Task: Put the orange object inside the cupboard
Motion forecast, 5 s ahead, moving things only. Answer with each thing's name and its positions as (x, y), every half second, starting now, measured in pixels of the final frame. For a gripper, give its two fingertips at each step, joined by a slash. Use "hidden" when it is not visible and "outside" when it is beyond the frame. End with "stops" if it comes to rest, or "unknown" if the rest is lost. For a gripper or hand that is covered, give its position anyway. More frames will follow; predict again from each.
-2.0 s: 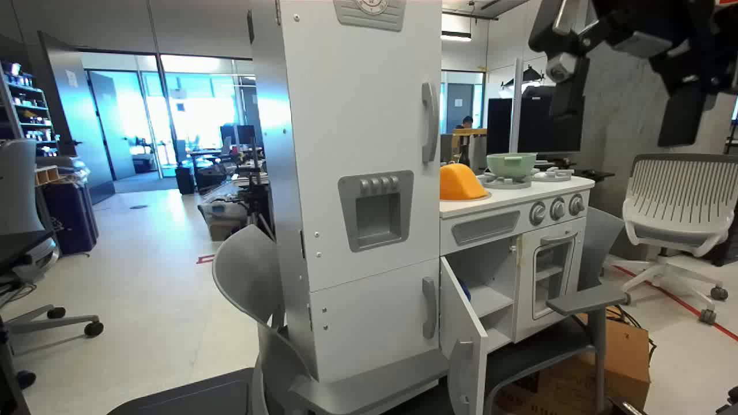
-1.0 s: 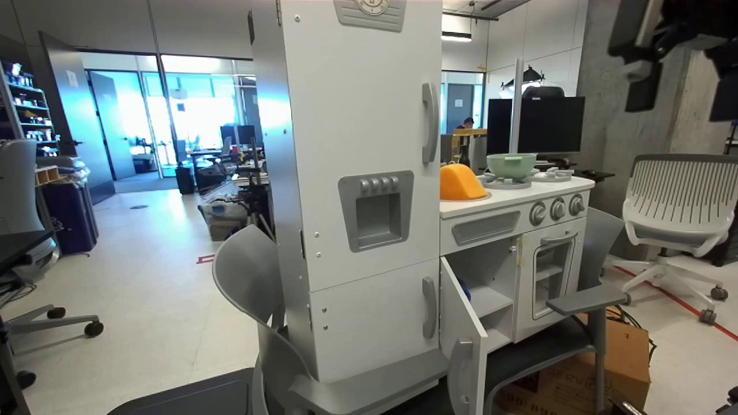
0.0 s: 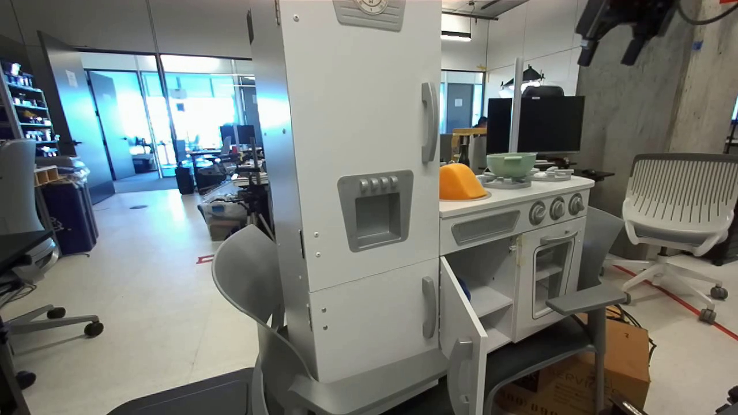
orange plastic bowl: (459, 183) (459, 183) (459, 183) (459, 183) (459, 183) (459, 183) (459, 182) (476, 172) (527, 165) (593, 204) (598, 240)
gripper: (623, 65)/(583, 67) (551, 128)/(518, 131) (523, 172)/(494, 177) (494, 161)/(468, 166) (489, 176)/(464, 182) (479, 182)/(456, 188) (466, 192)/(456, 194) (479, 176)/(476, 177) (534, 159)/(530, 159) (612, 205)/(608, 205) (613, 247)/(608, 249)

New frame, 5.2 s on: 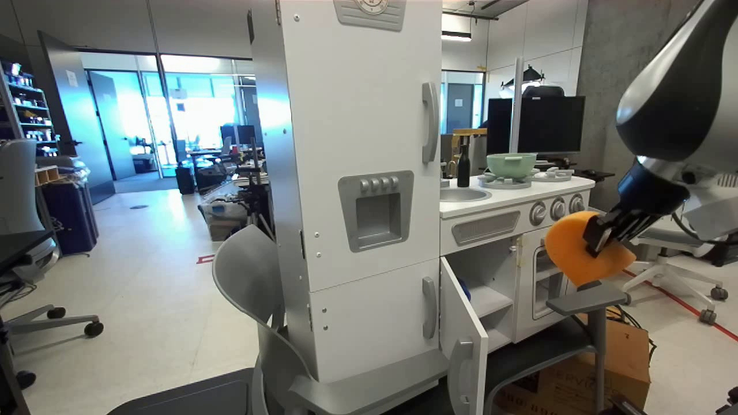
orange plastic bowl: (587, 248) (567, 306) (509, 293) (496, 280) (479, 276) stops
gripper: (594, 253)/(590, 254) (580, 314)/(576, 316) (515, 299)/(512, 301) (502, 281)/(498, 283) (479, 283)/(476, 284) (478, 278)/(464, 282) (491, 291)/(466, 302) (502, 287)/(477, 299) (525, 266)/(500, 281) (550, 208)/(523, 223) (547, 111)/(514, 119)

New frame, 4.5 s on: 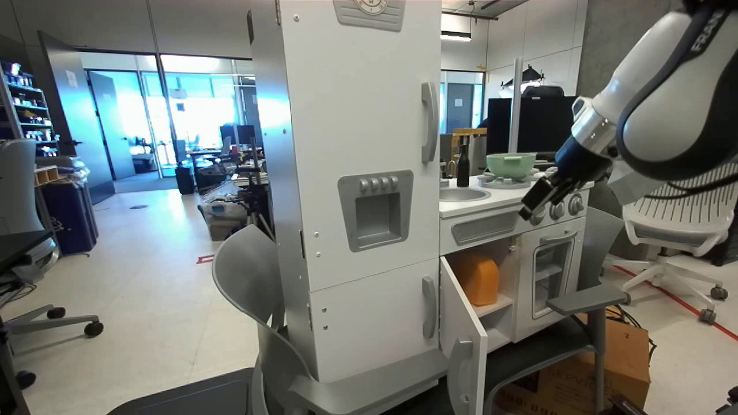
gripper: (550, 202)/(524, 217) (545, 106)/(512, 113) (541, 57)/(505, 58) (529, 81)/(496, 84) (503, 117)/(473, 120) (490, 143)/(461, 147) (485, 152)/(457, 155) (483, 153)/(454, 156) (479, 153)/(451, 156) (474, 157)/(451, 159) (466, 159)/(456, 160)

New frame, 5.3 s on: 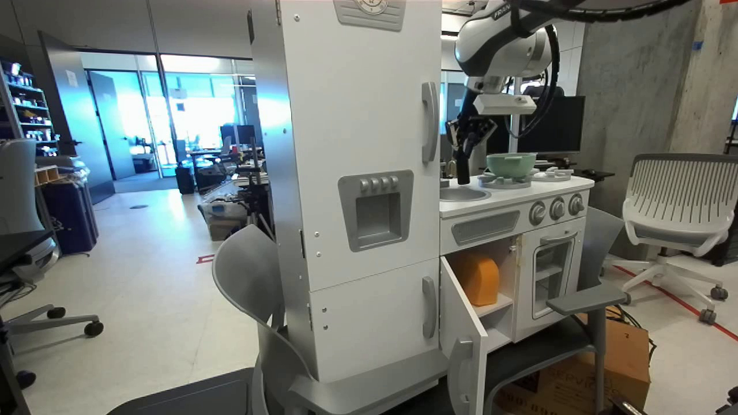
dark bottle: (462, 164) (481, 152) (474, 131) (466, 130) (481, 143) (500, 156) (532, 166) (578, 168) (610, 169) (620, 171) (649, 165)
gripper: (467, 157)/(457, 158) (486, 146)/(476, 146) (480, 125)/(470, 125) (470, 123)/(461, 123) (484, 137)/(476, 137) (500, 149)/(493, 148) (523, 162)/(518, 160) (568, 164)/(564, 161) (594, 161)/(593, 158) (601, 167)/(601, 164) (629, 162)/(631, 157)

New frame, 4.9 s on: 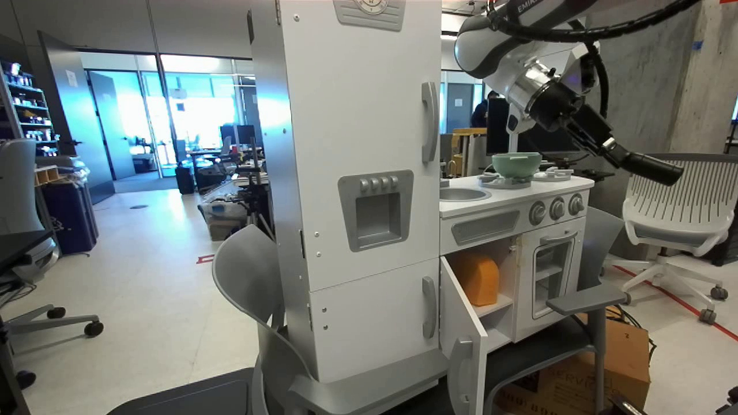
dark bottle: (646, 166) (667, 158) (684, 149) (694, 162) (706, 200) (720, 259) (734, 318) (711, 306) (641, 252) (601, 239) (550, 254)
gripper: (626, 163)/(628, 158) (644, 157)/(648, 149) (660, 147)/(665, 138) (669, 155)/(678, 147) (689, 176)/(701, 170) (693, 224)/(708, 224) (721, 293)/(736, 300) (719, 300)/(729, 310) (629, 221)/(629, 225) (604, 216)/(599, 220) (553, 235)/(545, 240)

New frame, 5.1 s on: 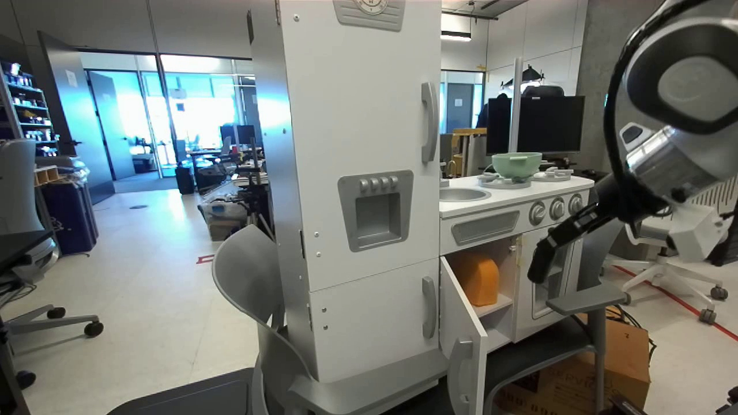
dark bottle: (543, 256) (502, 286) (472, 274) (462, 274) hidden hidden hidden hidden hidden hidden hidden
gripper: (549, 244)/(541, 248) (509, 280)/(500, 283) (474, 263)/(466, 267) (454, 270)/(447, 273) (448, 269)/(432, 276) (450, 270)/(427, 280) (470, 274)/(446, 284) (490, 262)/(466, 273) (501, 238)/(475, 253) (505, 208)/(479, 229) (495, 268)/(473, 301)

